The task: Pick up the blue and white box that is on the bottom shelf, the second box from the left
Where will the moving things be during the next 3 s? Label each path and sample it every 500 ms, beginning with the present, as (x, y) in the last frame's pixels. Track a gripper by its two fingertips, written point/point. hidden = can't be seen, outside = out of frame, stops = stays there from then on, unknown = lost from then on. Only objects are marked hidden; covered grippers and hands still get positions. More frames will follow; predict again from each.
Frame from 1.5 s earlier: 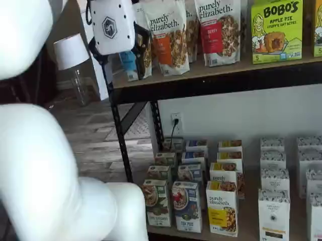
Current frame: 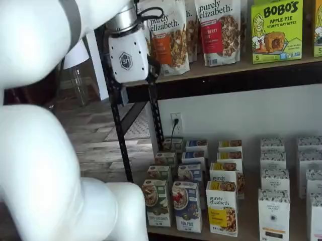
gripper: (127, 102)/(153, 99) (135, 116)/(160, 115) (140, 133)/(164, 133) (146, 148)/(168, 148) (147, 163)/(168, 163) (147, 170)/(168, 171) (148, 173)/(168, 175)

